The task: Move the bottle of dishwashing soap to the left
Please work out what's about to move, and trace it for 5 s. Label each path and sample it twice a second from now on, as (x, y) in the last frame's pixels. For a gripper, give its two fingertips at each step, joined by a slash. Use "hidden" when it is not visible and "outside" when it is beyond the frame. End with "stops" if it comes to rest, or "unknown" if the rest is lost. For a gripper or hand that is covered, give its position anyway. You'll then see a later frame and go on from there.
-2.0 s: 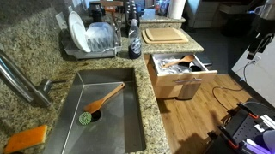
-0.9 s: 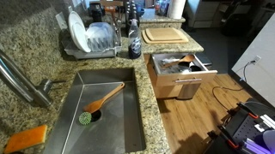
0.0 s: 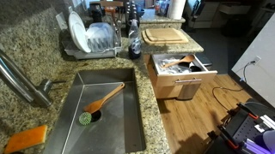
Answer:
gripper: (192, 15)/(193, 21) (171, 12)/(176, 18) (160, 15)/(167, 21) (153, 17)/(163, 23) (146, 28)/(158, 33) (141, 17)/(151, 25) (140, 17)/(149, 26) (145, 19)/(151, 28) (142, 21)/(148, 30) (140, 21)/(146, 31) (138, 25)/(144, 35)

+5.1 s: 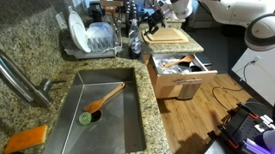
clear bottle of blue dish soap: (135, 41) (135, 41) (135, 41) (135, 42) (136, 42) (135, 41) (134, 39) (143, 30) (147, 23) (143, 30) (146, 43)
gripper: (137, 26)/(144, 35) (136, 30)/(142, 39) (135, 32)/(142, 41) (136, 34)/(142, 43) (135, 35)/(141, 43) (136, 36)/(139, 41) (136, 35)/(138, 39) (144, 25)/(146, 29) (154, 12)/(156, 16) (142, 26)/(145, 29) (150, 35)/(154, 38)

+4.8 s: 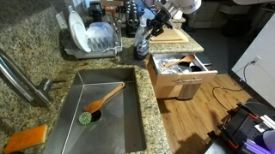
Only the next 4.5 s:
clear bottle of blue dish soap: (141, 41) (154, 44) (153, 52) (150, 60) (148, 65) (148, 66) (148, 66) (146, 66) (144, 65) (144, 65)
gripper: (143, 36)/(146, 39) (155, 37)/(160, 40) (156, 45)/(162, 49) (151, 53)/(157, 57) (148, 61)/(154, 65) (153, 65)/(159, 67) (149, 61)/(156, 64) (146, 60)/(152, 63) (142, 56)/(152, 61) (143, 53)/(157, 59)

